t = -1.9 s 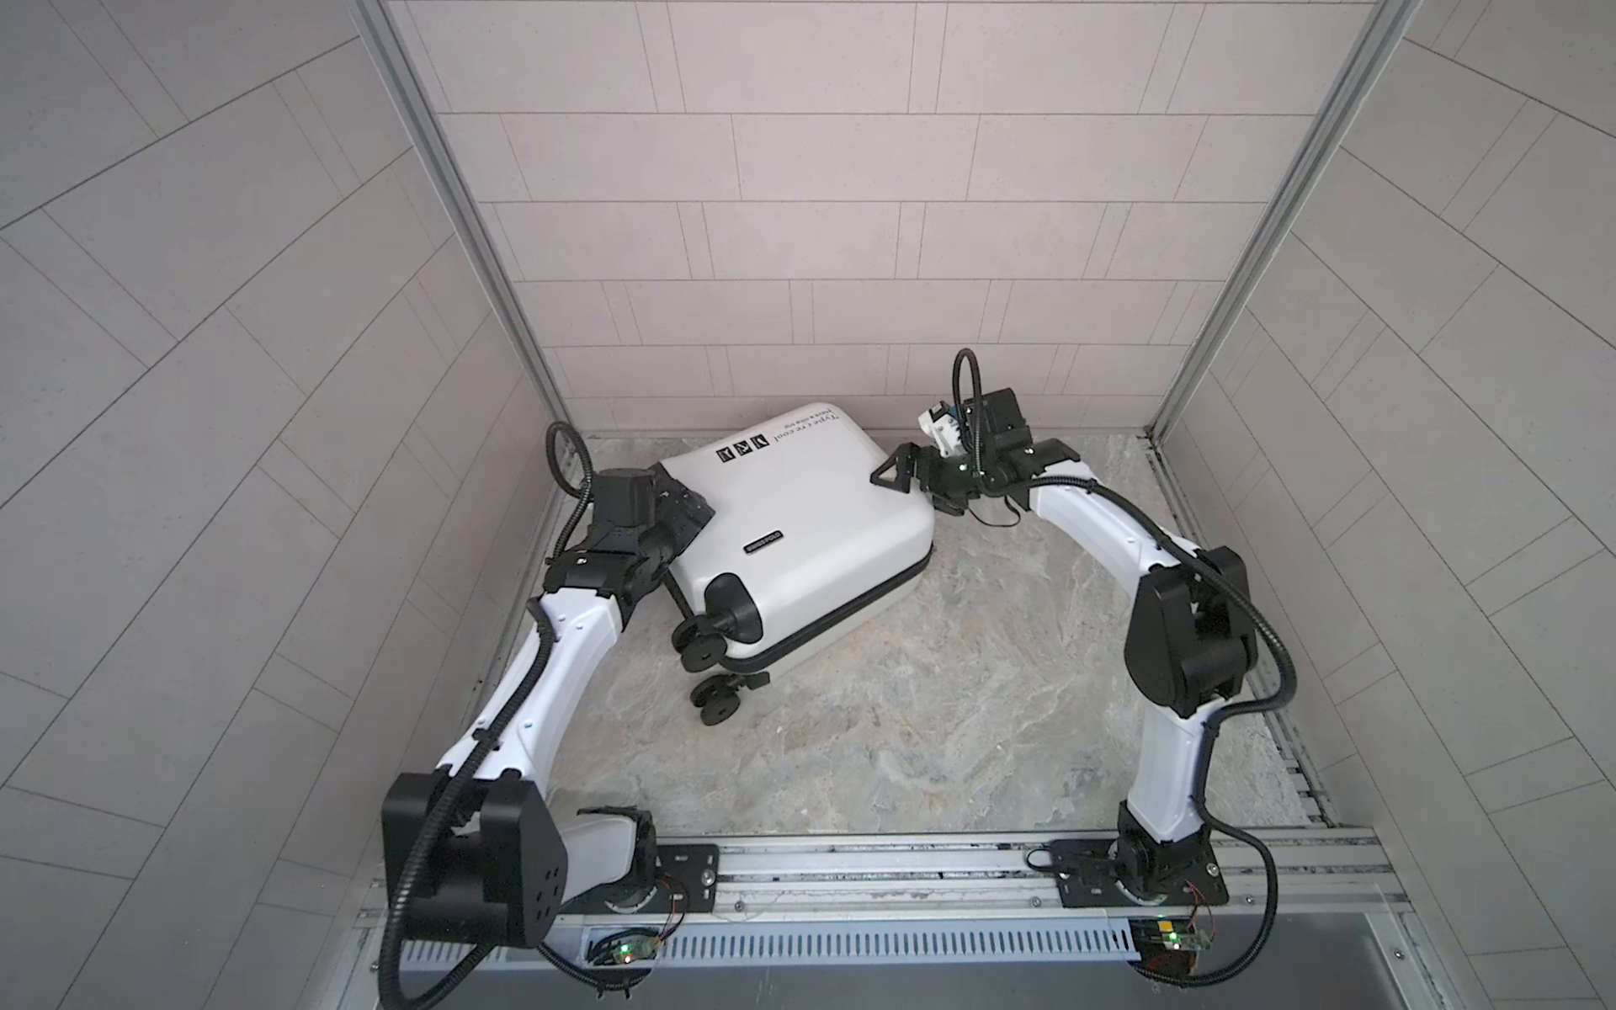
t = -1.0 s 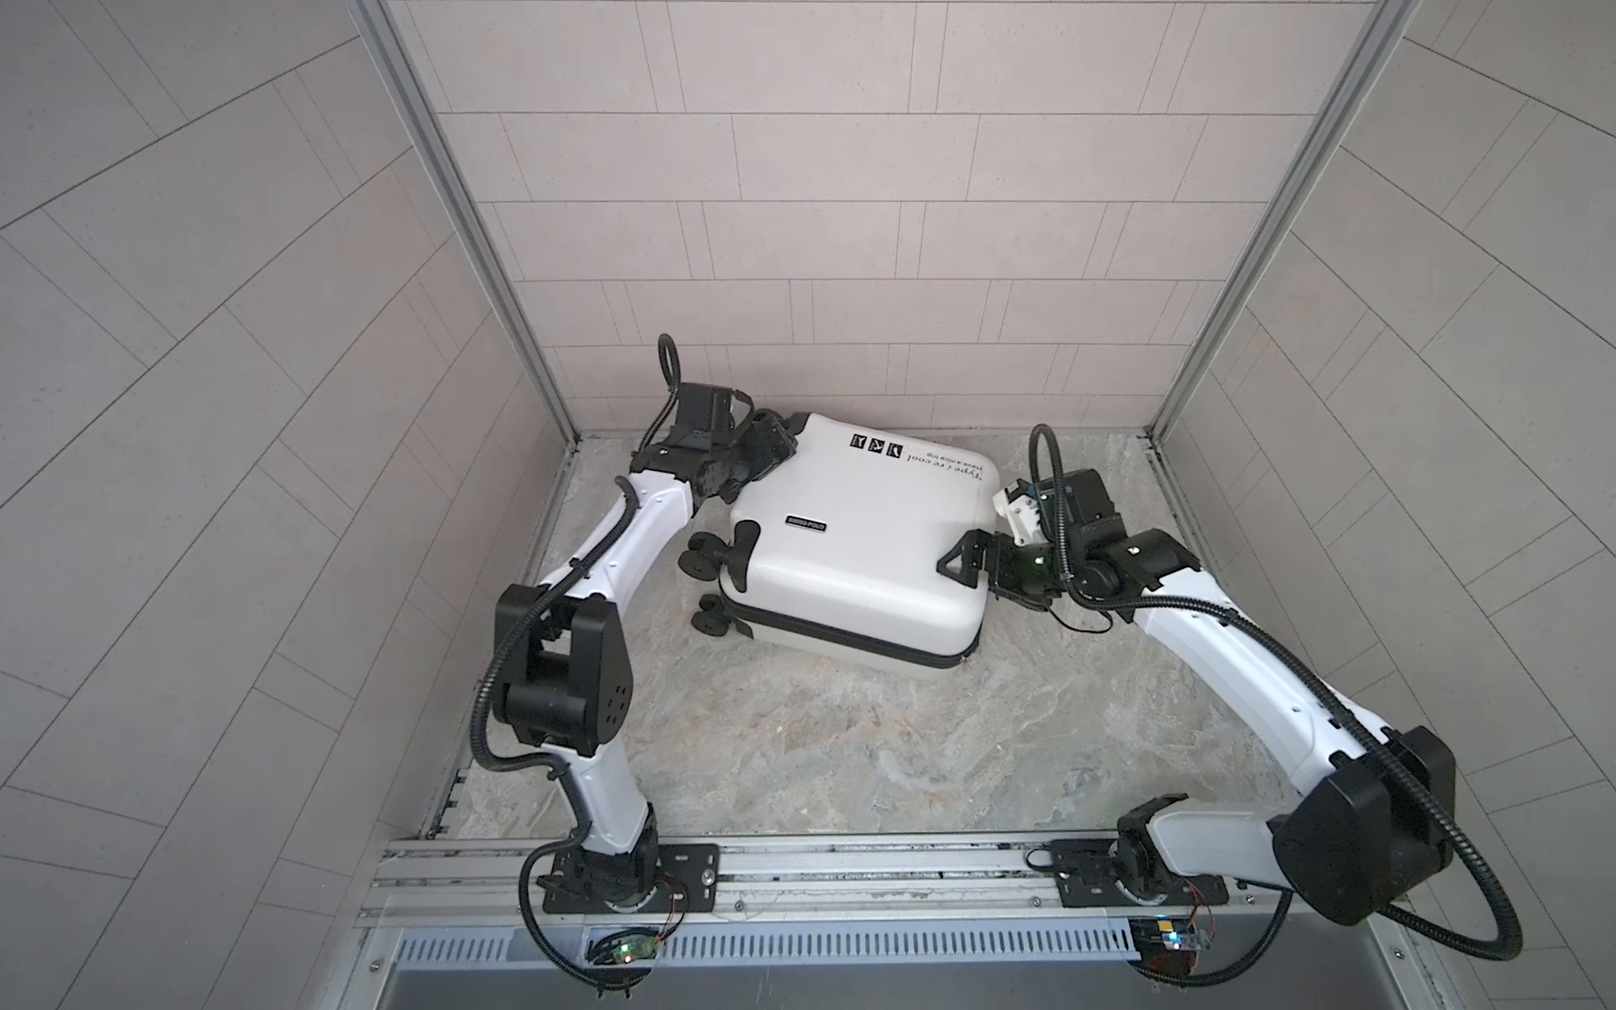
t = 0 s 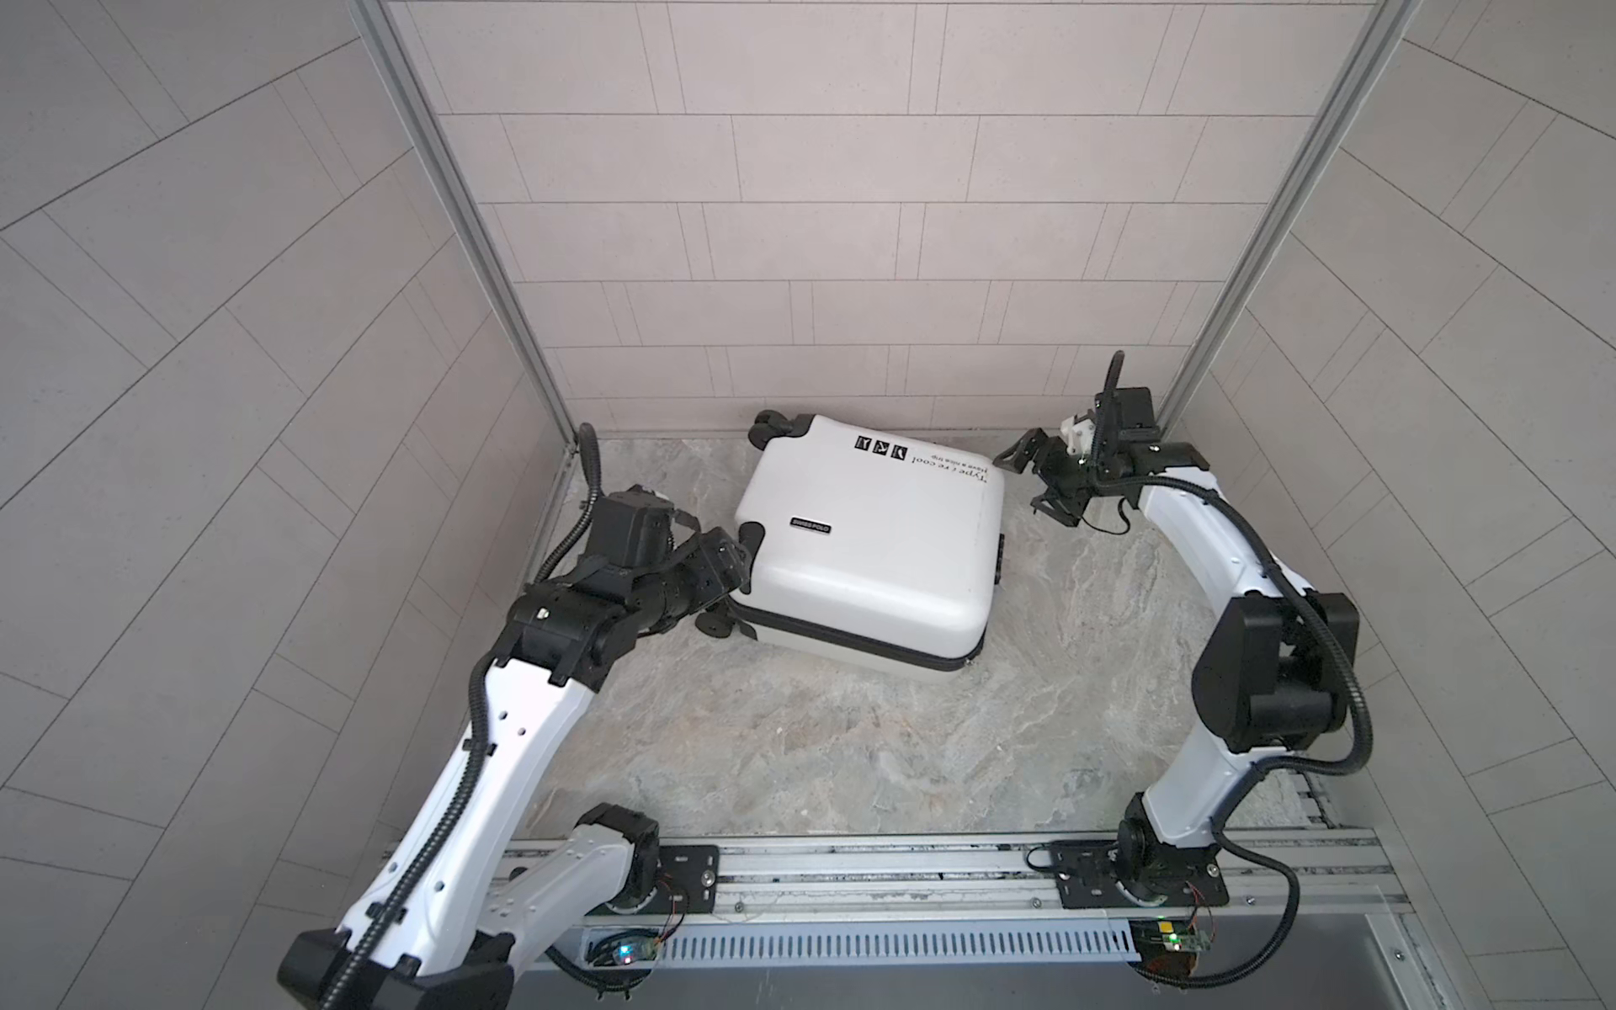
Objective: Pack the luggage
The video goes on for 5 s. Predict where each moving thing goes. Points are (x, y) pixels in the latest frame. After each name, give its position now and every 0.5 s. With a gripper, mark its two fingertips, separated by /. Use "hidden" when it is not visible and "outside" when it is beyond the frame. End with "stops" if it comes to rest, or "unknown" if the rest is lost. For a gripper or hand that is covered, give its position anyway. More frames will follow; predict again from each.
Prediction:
white suitcase: (864, 543) (863, 542) (860, 541) (861, 542) (884, 538) (887, 533) (890, 528) (892, 524) (894, 514) (896, 500) (896, 500)
left gripper: (750, 571)/(725, 596) (774, 588)/(750, 615) (793, 552)/(766, 585) (781, 520)/(756, 550) (813, 467)/(788, 495) (810, 522)/(789, 550) (807, 576)/(790, 606) (810, 622)/(795, 651) (822, 611)/(809, 636) (832, 592)/(819, 619) (799, 595)/(789, 636)
right gripper: (995, 460)/(1035, 505) (968, 423)/(1005, 461) (939, 441)/(987, 468) (942, 494)/(997, 520) (954, 525)/(1010, 555) (962, 564)/(1014, 589) (970, 603)/(1018, 622) (972, 628)/(1017, 644) (970, 610)/(1014, 628) (979, 577)/(1027, 601) (1013, 546)/(1063, 576)

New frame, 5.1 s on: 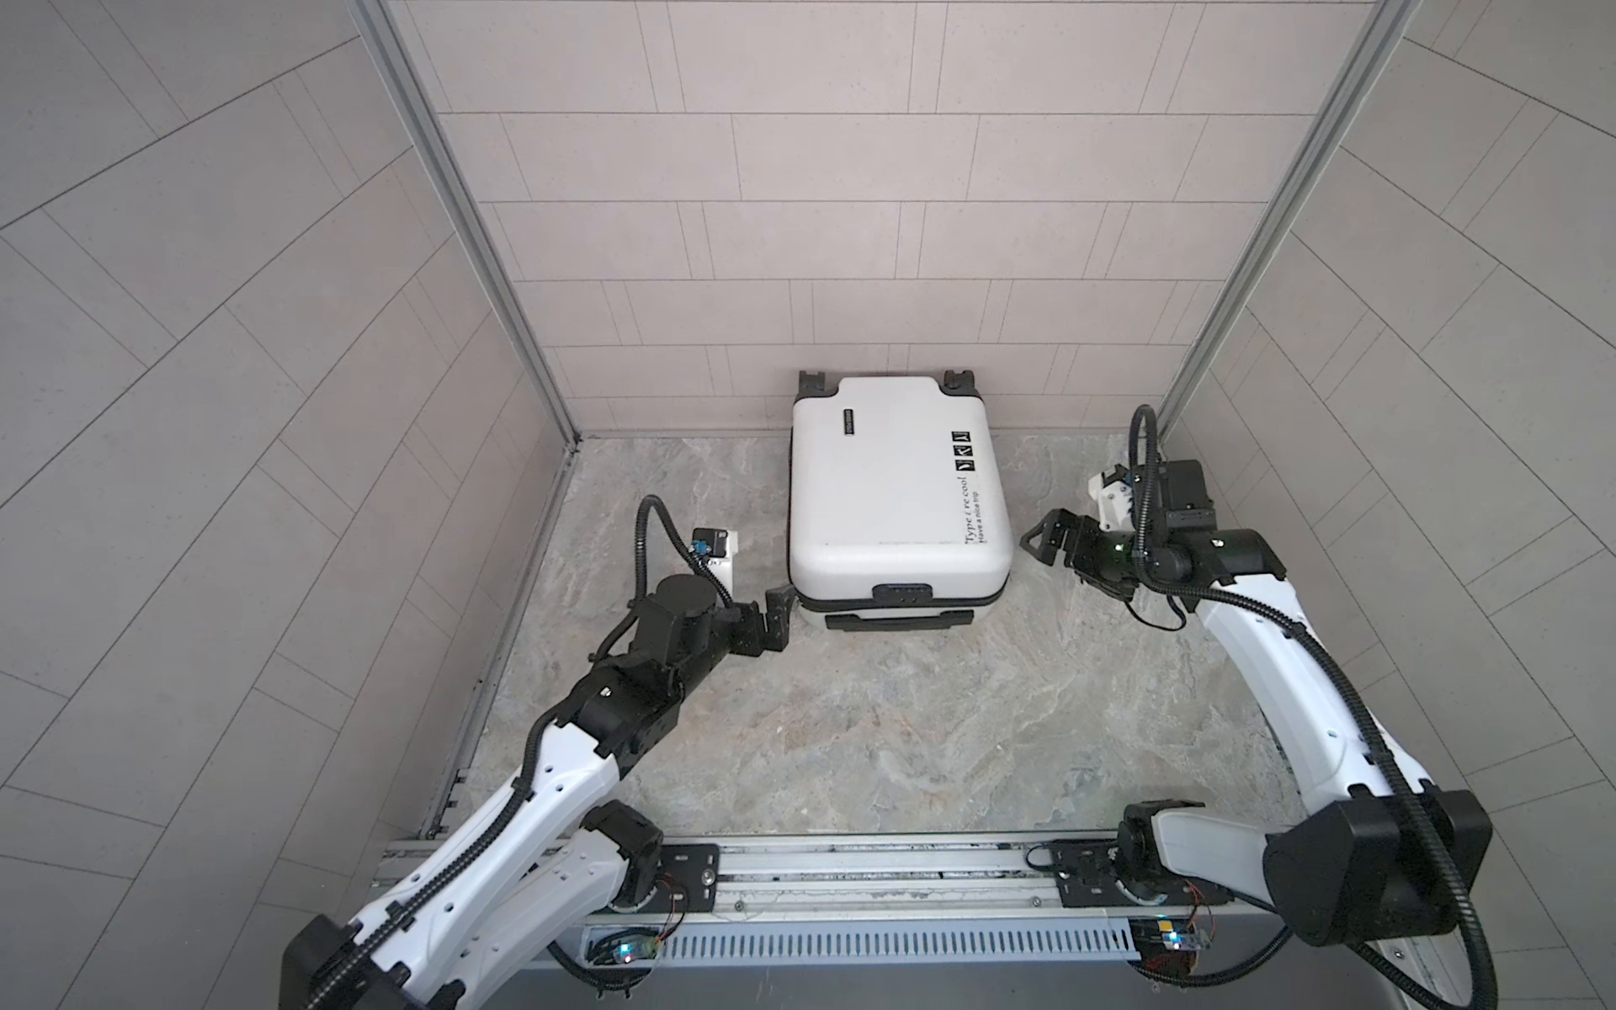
left gripper: (793, 596)/(783, 639) (797, 619)/(787, 658) (813, 619)/(803, 644) (812, 613)/(801, 636) (803, 611)/(794, 637) (797, 612)/(790, 640) (788, 616)/(783, 644) (792, 616)/(787, 642) (803, 619)/(796, 643) (826, 622)/(816, 645) (849, 619)/(840, 641)
right gripper: (1020, 540)/(1071, 571) (1042, 521)/(1087, 557) (1048, 518)/(1083, 555) (1032, 515)/(1069, 551) (1005, 515)/(1043, 546) (995, 518)/(1035, 546) (1002, 525)/(1040, 553) (984, 520)/(1028, 553) stops

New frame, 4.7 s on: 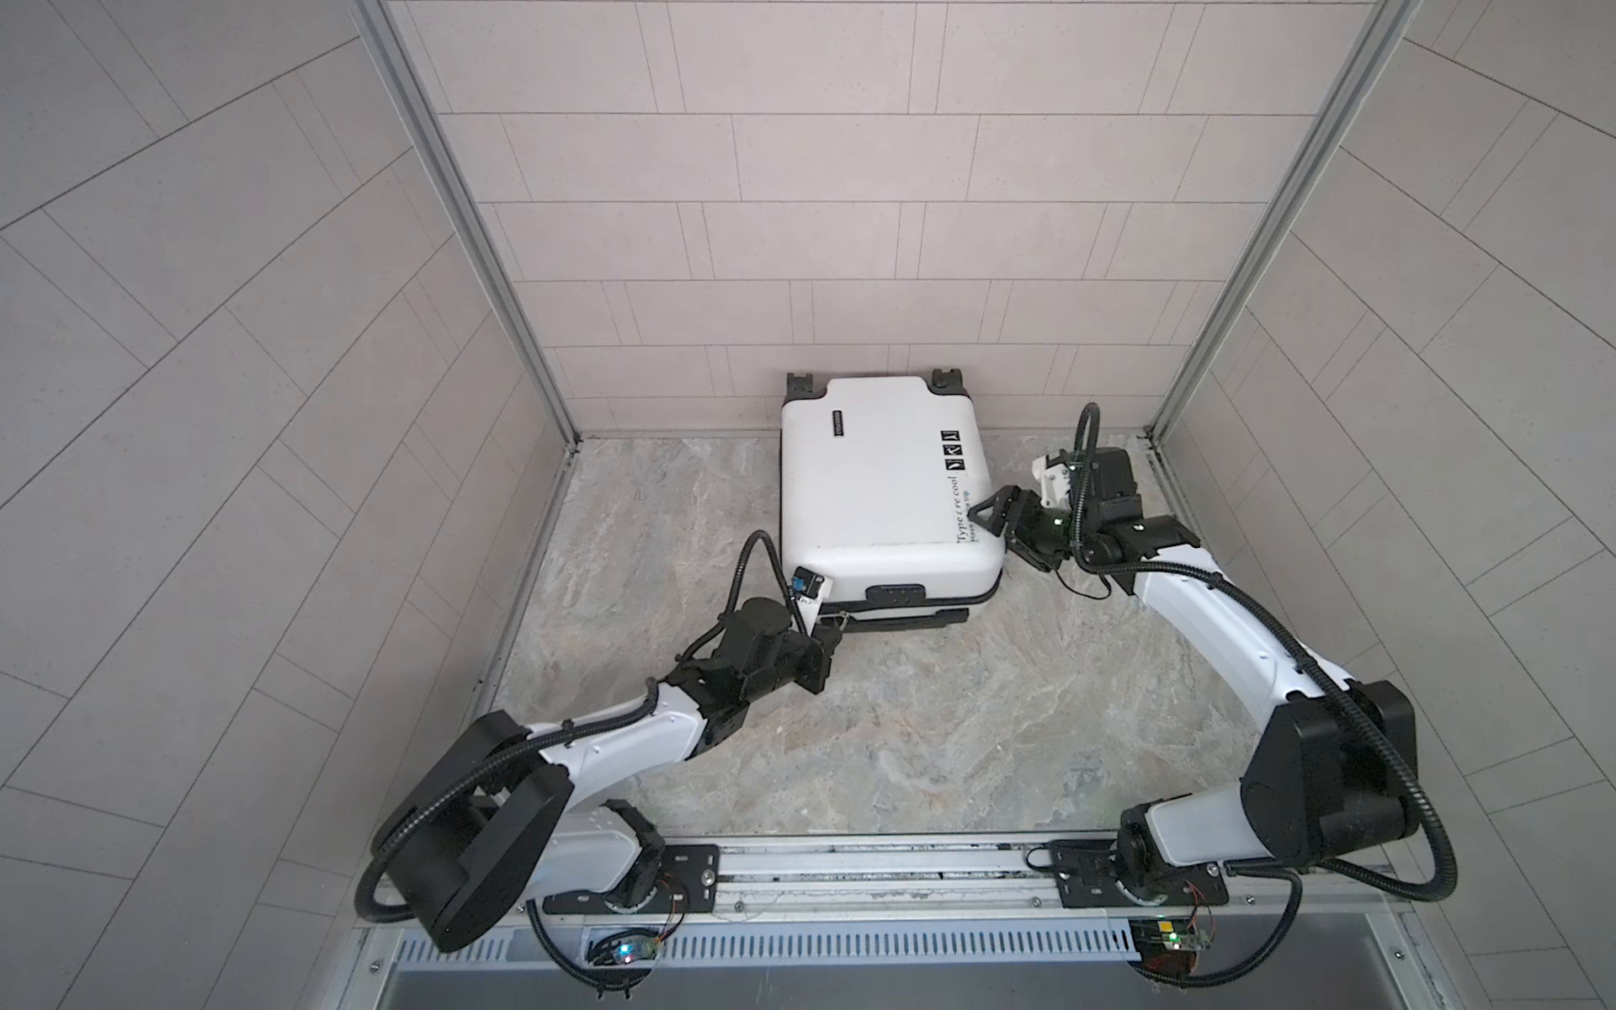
left gripper: (843, 619)/(833, 641) (853, 619)/(845, 641) (856, 619)/(848, 641) (871, 620)/(865, 643) (904, 622)/(900, 645) (936, 625)/(934, 648) (943, 628)/(947, 649) (952, 625)/(958, 647) (956, 624)/(961, 646) stops
right gripper: (967, 513)/(1013, 548) (983, 513)/(1024, 550) (971, 516)/(1017, 552) (965, 519)/(1013, 557) (956, 525)/(1003, 565) (943, 532)/(989, 574) (929, 531)/(975, 576) (973, 524)/(1009, 570) (985, 543)/(1007, 580) (982, 551)/(999, 586) (971, 552)/(989, 587)

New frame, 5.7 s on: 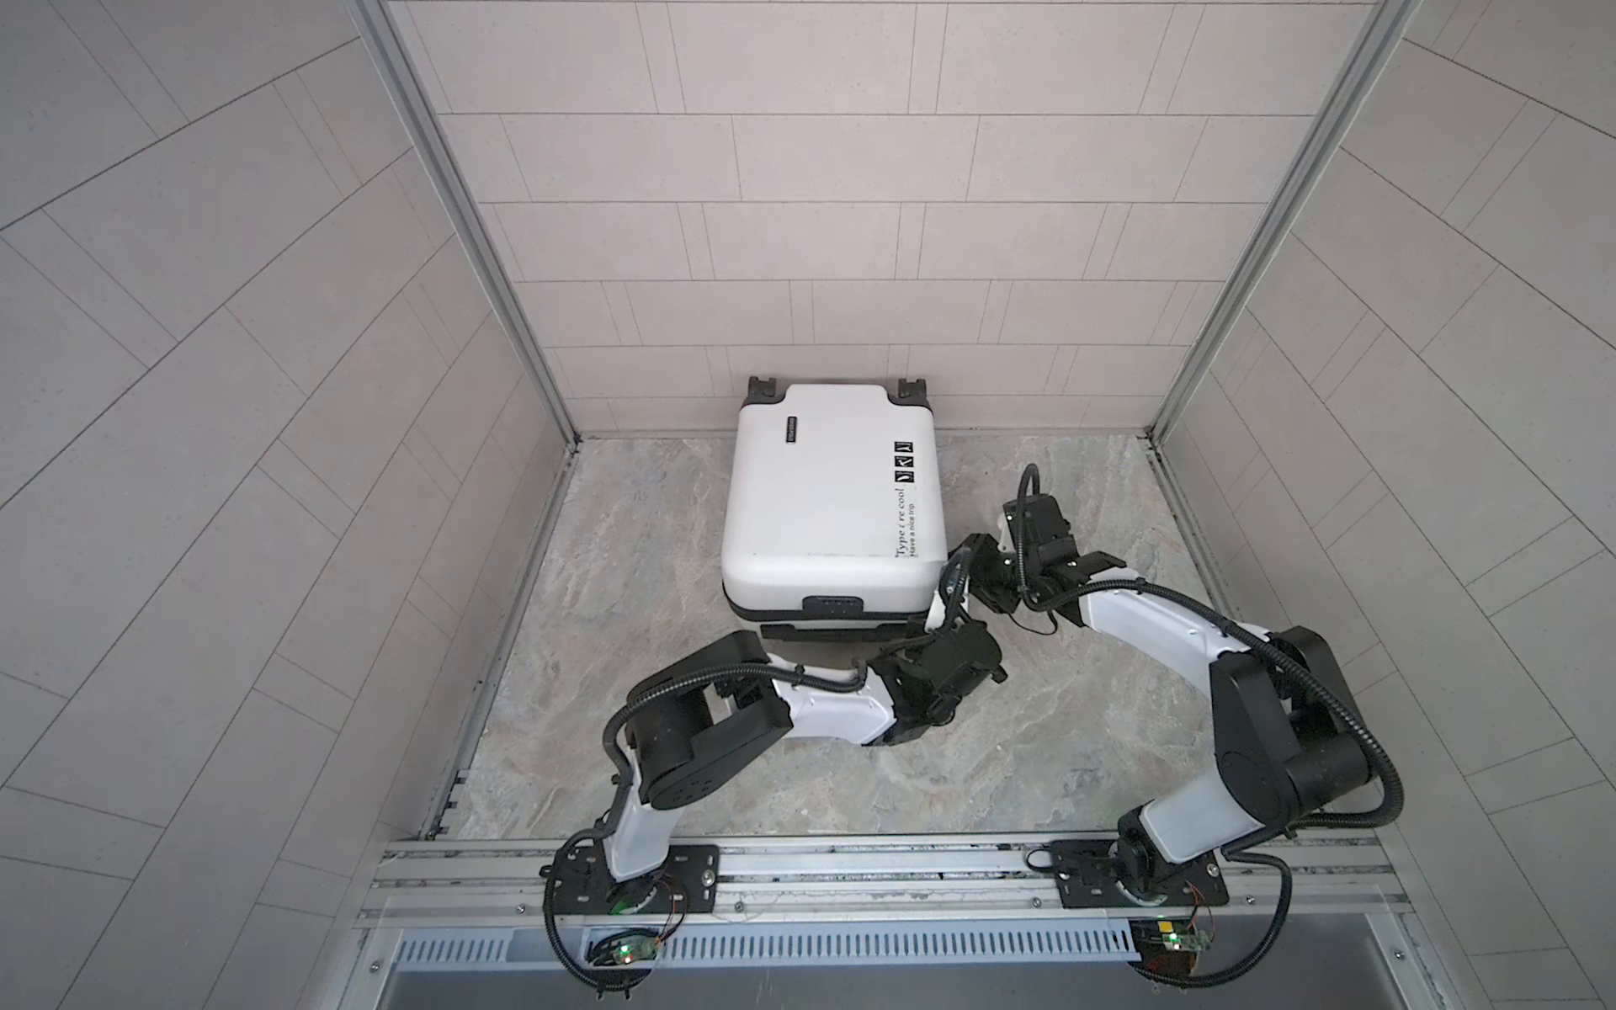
white suitcase: (836, 508) (828, 508) (818, 510) (816, 510) (831, 508) (860, 500) (874, 495) stops
left gripper: (970, 614)/(985, 629) (944, 581)/(956, 604) (885, 523)/(889, 562) (768, 504)/(753, 528) (765, 508)/(744, 533) (797, 491)/(779, 523) (789, 465)/(779, 510) (736, 449)/(745, 505) (609, 578)/(713, 573) (621, 573)/(723, 570) (621, 602)/(704, 595)
right gripper: (949, 555)/(970, 588) (952, 556)/(981, 588) (964, 558)/(1006, 588) (976, 562)/(1022, 588) (993, 564)/(1043, 593) (1025, 549)/(1078, 580) (1073, 519)/(1125, 552) (1125, 496)/(1168, 528) (1080, 553)/(1121, 567) (1074, 588)/(1155, 585) (1058, 579)/(1138, 579)

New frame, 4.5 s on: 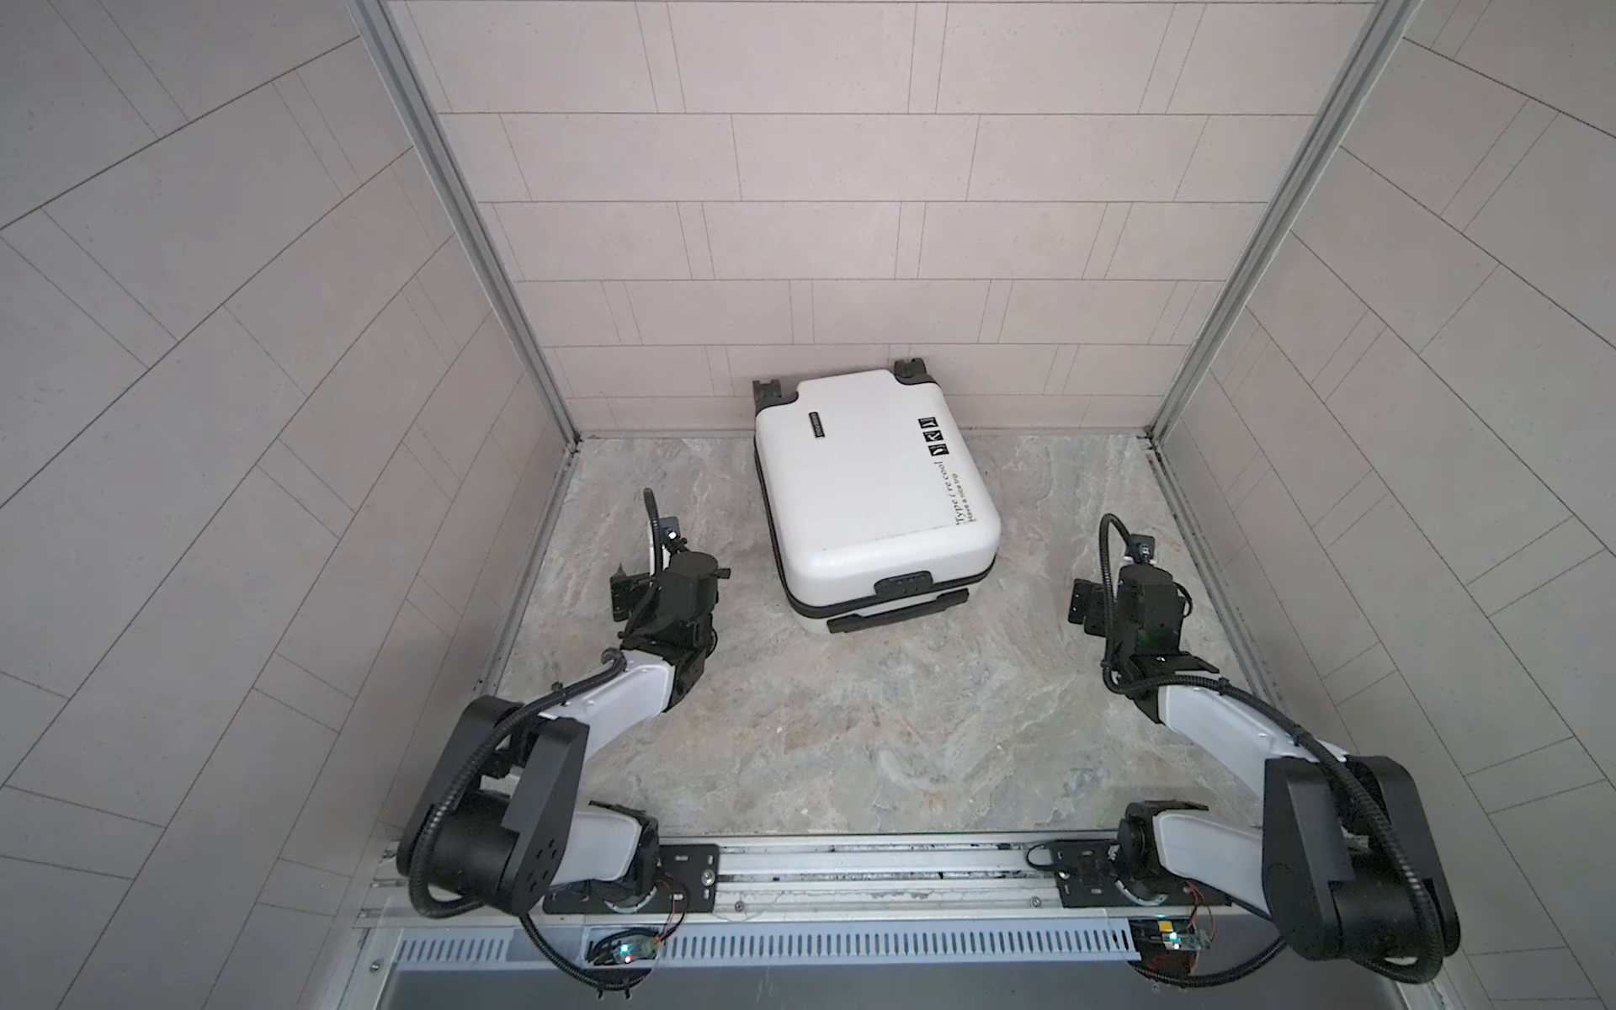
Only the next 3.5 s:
left gripper: (621, 571)/(725, 568) (621, 600)/(706, 593) (623, 591)/(704, 581) (615, 584)/(699, 571) stops
right gripper: (1076, 588)/(1156, 586) (1059, 580)/(1140, 579) (1043, 580)/(1128, 578) stops

